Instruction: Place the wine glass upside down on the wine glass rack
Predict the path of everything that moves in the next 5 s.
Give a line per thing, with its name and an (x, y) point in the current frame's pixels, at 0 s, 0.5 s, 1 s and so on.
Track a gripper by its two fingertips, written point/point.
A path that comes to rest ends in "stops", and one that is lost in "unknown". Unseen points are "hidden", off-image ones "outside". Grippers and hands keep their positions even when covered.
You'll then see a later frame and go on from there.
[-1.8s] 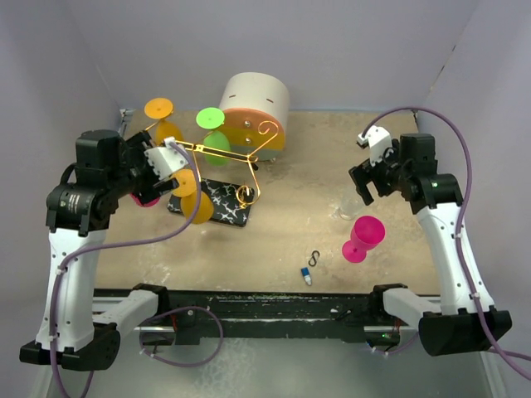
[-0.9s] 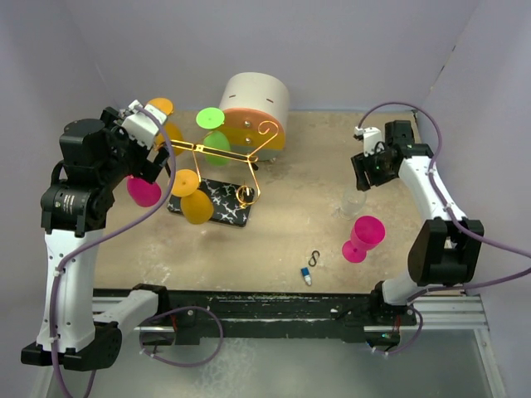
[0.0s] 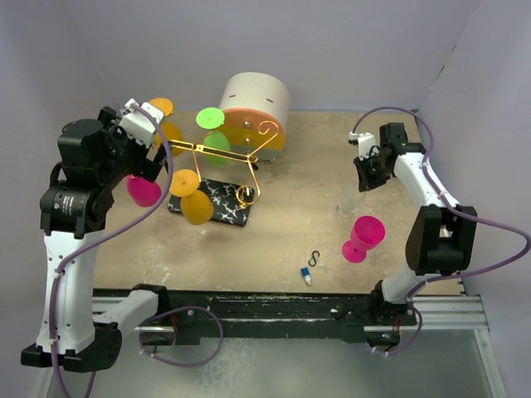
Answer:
clear wine glass: (351, 200) (350, 197) (343, 167) (330, 126) (314, 116) (303, 112) (301, 114) (300, 116) (300, 117) (299, 117) (295, 120)
robot's left gripper: (125, 132)/(161, 153) (123, 130)/(160, 150) (149, 120)/(182, 140) (183, 99)/(208, 113) (233, 100)/(249, 111) (259, 108)/(269, 114) (273, 112)/(278, 114) (278, 116)/(279, 116) (278, 118)/(280, 119) (280, 118)/(280, 118) (276, 117)/(276, 117)
robot's right gripper: (361, 189)/(362, 189) (363, 183)/(364, 183) (350, 157)/(350, 157) (348, 113)/(348, 112) (329, 96)/(329, 96) (322, 97)/(322, 96) (318, 100)/(318, 99) (315, 101)/(316, 101) (314, 102)/(315, 102) (314, 103)/(314, 102) (313, 111)/(318, 105)

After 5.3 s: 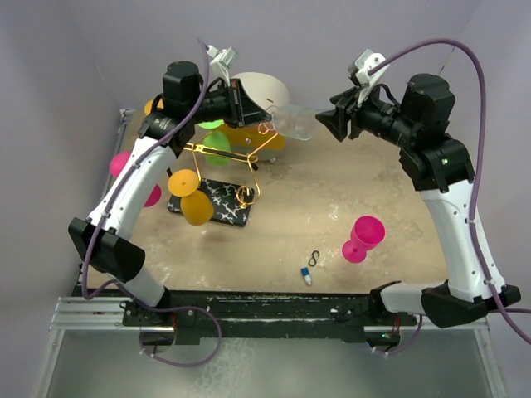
clear wine glass: (292, 121) (249, 102) (244, 108) (244, 115) (240, 117) (243, 127) (248, 143) (252, 148) (256, 147) (259, 144) (261, 142)
robot's left gripper: (271, 116)/(271, 116) (222, 94)/(222, 94) (211, 85)/(211, 85) (233, 93)/(233, 93) (234, 96)/(234, 96) (241, 111)/(241, 111) (249, 132)/(249, 132) (258, 137)/(258, 137) (268, 136)/(268, 136) (275, 131)/(275, 131) (273, 125)/(273, 125)
robot's right gripper: (316, 114)/(329, 99) (341, 124)/(364, 105) (340, 162)/(364, 141) (346, 170)/(370, 151) (349, 169)/(374, 150) (350, 169)/(376, 151) stops

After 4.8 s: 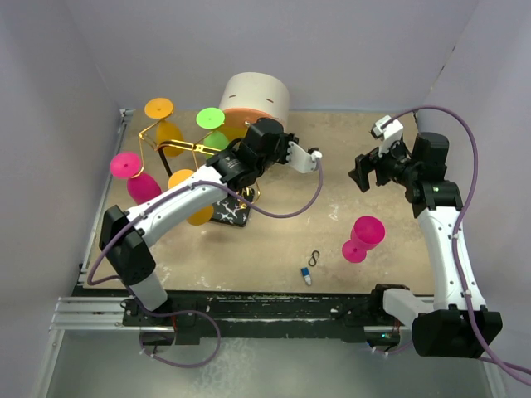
robot's left gripper: (276, 128)/(276, 128) (267, 121)/(267, 121) (263, 125)/(263, 125) (263, 129)/(263, 129) (262, 130)/(262, 132) (258, 131)/(258, 135) (252, 129)/(252, 135) (240, 124)/(242, 137) (219, 115)/(235, 146) (202, 108)/(225, 142) (197, 107)/(221, 139)
robot's right gripper: (350, 172)/(374, 155) (350, 172)/(375, 155) (350, 174)/(374, 157) (350, 174)/(374, 157) (350, 174)/(374, 157) (350, 174)/(374, 157) (350, 174)/(374, 157) (351, 179)/(374, 162) (364, 201)/(386, 181) (371, 218)/(385, 204) (373, 223)/(375, 221)

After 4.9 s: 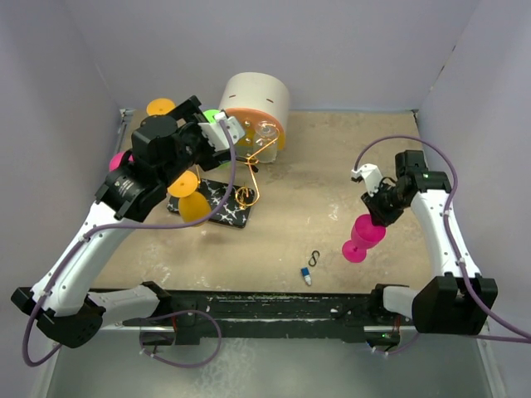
pink wine glass: (364, 237) (362, 206) (348, 172) (328, 140) (309, 109) (295, 96) (290, 99) (288, 102) (281, 106) (264, 112) (253, 153)
robot's left gripper: (198, 107)/(221, 140) (193, 107)/(218, 138) (179, 99)/(211, 125) (194, 104)/(223, 127) (206, 105)/(233, 125) (233, 103)/(250, 113) (242, 99)/(252, 105) (248, 97)/(251, 99) (244, 96)/(244, 96) (220, 94)/(220, 94) (210, 123)/(210, 123)
robot's right gripper: (373, 223)/(376, 220) (376, 198)/(376, 198) (368, 154)/(368, 154) (343, 123)/(343, 123) (331, 88)/(331, 88) (318, 84)/(318, 84) (316, 87)/(316, 86) (313, 88)/(314, 88) (305, 101)/(311, 94) (312, 121)/(332, 92) (329, 149)/(352, 119)

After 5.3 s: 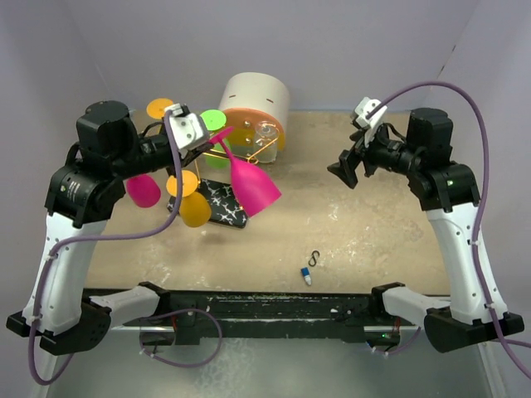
pink wine glass: (246, 177) (234, 204) (223, 210) (222, 207) (231, 200) (240, 197) (245, 198) (247, 205) (249, 213) (248, 218) (244, 218)
robot's left gripper: (214, 144)/(214, 144) (205, 166)/(205, 166) (204, 172)/(204, 172) (210, 171)/(210, 171) (222, 168)/(222, 168) (234, 166)/(234, 166) (239, 167)/(239, 167) (245, 173)/(245, 173) (246, 181)/(246, 181) (242, 186)/(242, 186) (238, 186)/(238, 186)
robot's right gripper: (328, 166)/(349, 137) (327, 186)/(345, 158) (324, 193)/(341, 167) (330, 191)/(349, 168) stops

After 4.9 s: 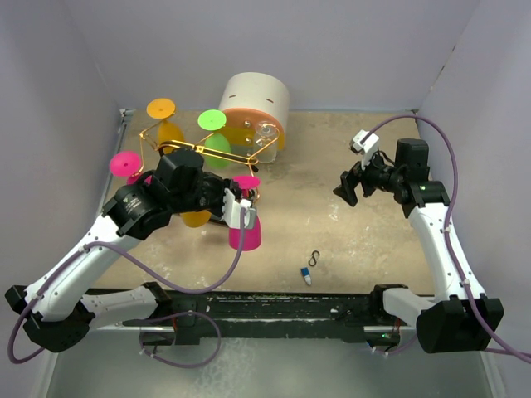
robot's left gripper: (239, 186)/(239, 186) (237, 188)/(237, 188) (236, 191)/(236, 191) (236, 191)/(236, 191) (235, 191)/(235, 192) (235, 192)/(234, 194) (234, 193)/(233, 197) (233, 195)/(231, 202) stops

